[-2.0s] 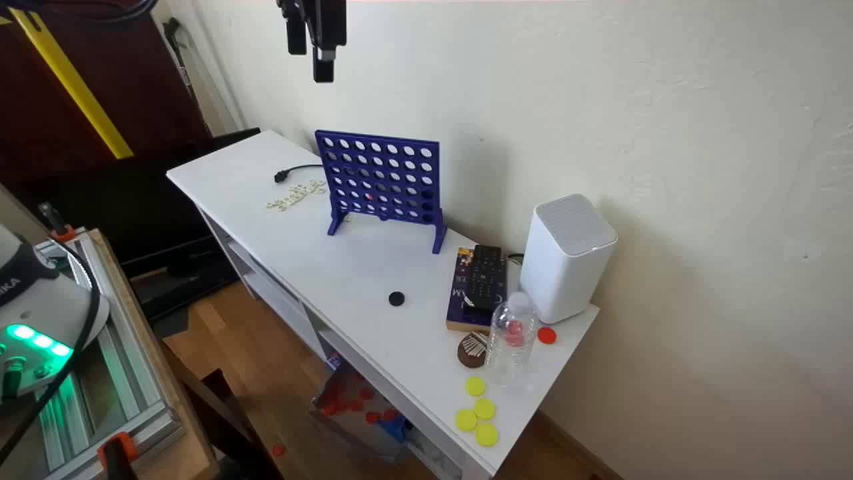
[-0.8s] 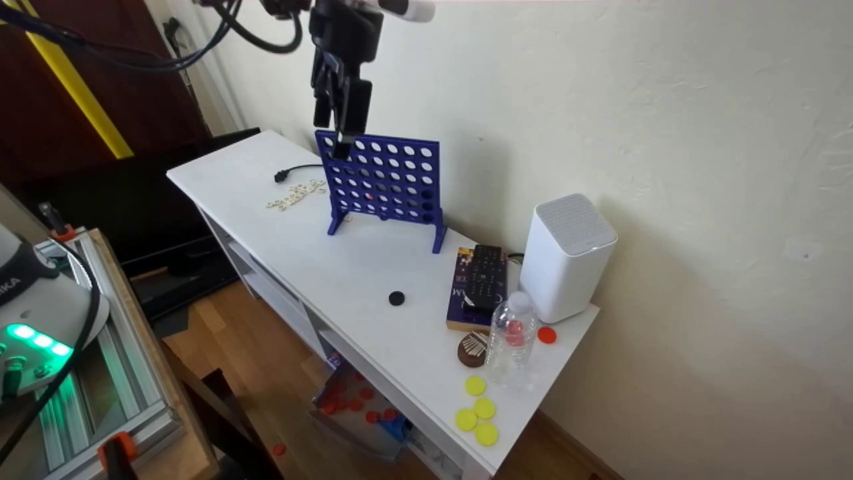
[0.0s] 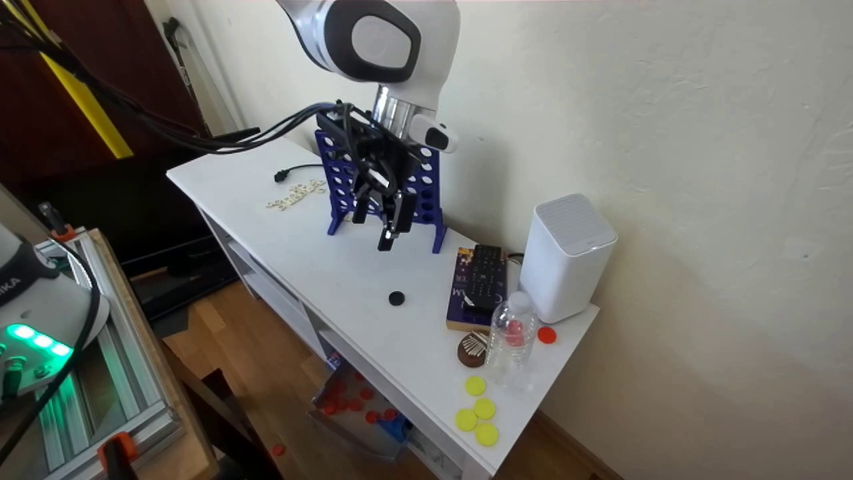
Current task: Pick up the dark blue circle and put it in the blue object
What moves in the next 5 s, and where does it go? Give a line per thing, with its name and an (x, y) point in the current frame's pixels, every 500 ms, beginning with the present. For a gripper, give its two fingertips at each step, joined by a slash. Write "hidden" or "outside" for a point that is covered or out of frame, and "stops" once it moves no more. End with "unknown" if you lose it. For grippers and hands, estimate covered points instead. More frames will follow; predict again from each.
gripper: (383, 251)/(360, 226) (386, 253)/(363, 229) (408, 283)/(379, 261) (420, 306)/(389, 284) (418, 314)/(387, 291) (420, 312)/(389, 290) (416, 310)/(387, 289) (407, 310)/(384, 293) stops

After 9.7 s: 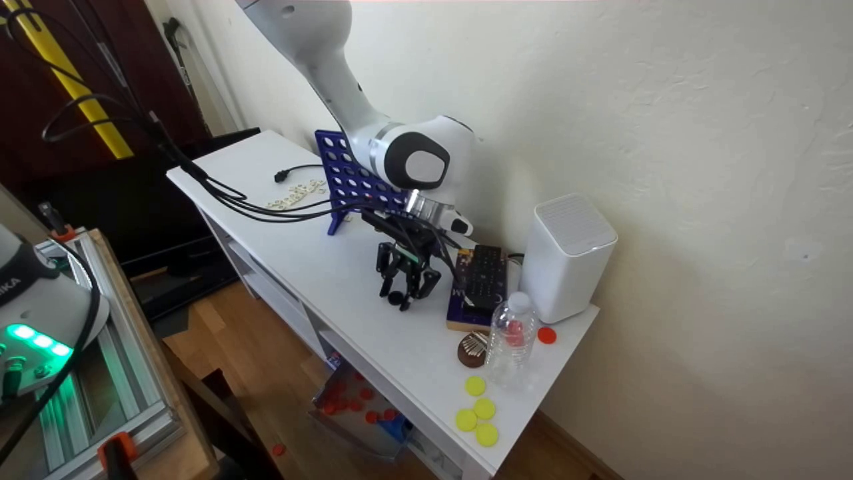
dark blue disc: (396, 299) (396, 299) (396, 299) (396, 299) (398, 300) (402, 299) (409, 297) (416, 288) (417, 270) (415, 249) (417, 223)
gripper: (403, 312)/(384, 298) (406, 314)/(384, 298) (407, 314)/(387, 298) (407, 311)/(389, 295) (407, 309)/(391, 295) (405, 306)/(395, 297) (409, 305)/(399, 296) (423, 295)/(412, 287) (424, 275)/(411, 268) (421, 254)/(408, 248) (426, 222)/(411, 218)

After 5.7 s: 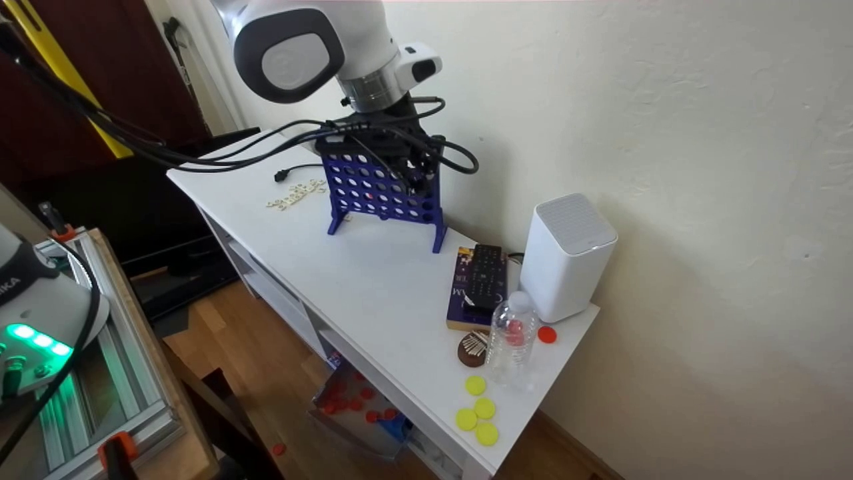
dark blue disc: (420, 188) (421, 169) (421, 165) (417, 156) (420, 145) (422, 136) stops
gripper: (430, 188)/(414, 187) (429, 170)/(413, 170) (429, 167)/(413, 167) (425, 156)/(410, 156) (429, 150)/(414, 149) (432, 141)/(416, 141) (430, 138)/(414, 137) (428, 140)/(412, 138) (425, 138)/(409, 137) (428, 136)/(412, 134) (431, 133)/(415, 131)

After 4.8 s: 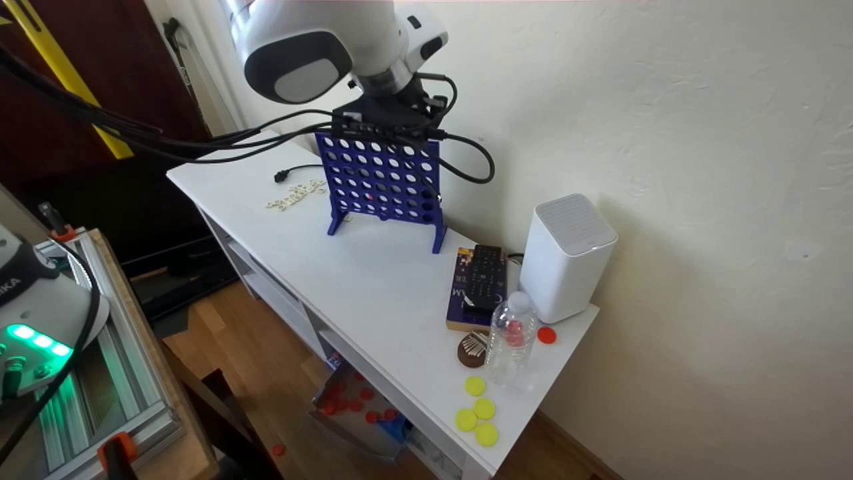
gripper: (429, 135)/(413, 133) (432, 131)/(416, 130) (432, 133)/(416, 131) (436, 137)/(420, 135) (436, 137)/(420, 135) (436, 137)/(421, 136) (436, 139)/(420, 137) (432, 142)/(417, 141) (433, 142)/(416, 141) (438, 145)/(400, 142) (438, 143)/(394, 140)

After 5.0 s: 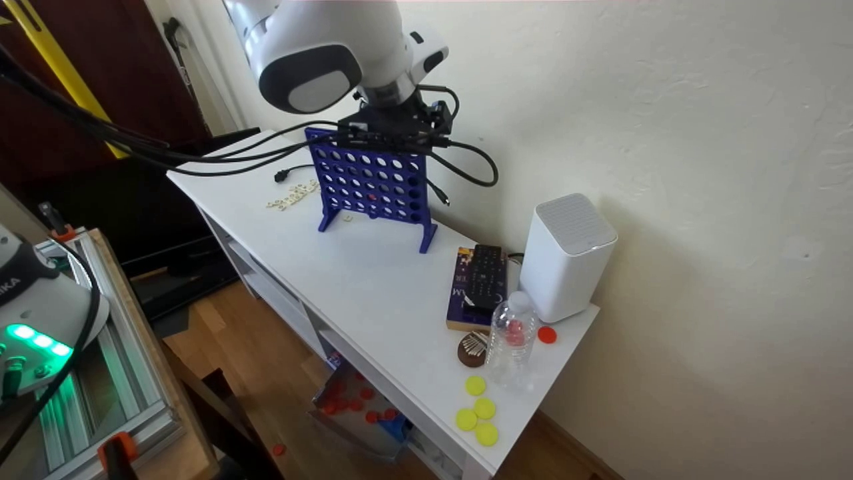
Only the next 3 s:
dark blue disc: (417, 147) (415, 202) stops
gripper: (438, 143)/(394, 140) (440, 138)/(394, 134) (435, 147)/(387, 140) (421, 162)/(372, 156) (407, 179)/(358, 171) (402, 188)/(351, 179) (402, 190)/(352, 181)

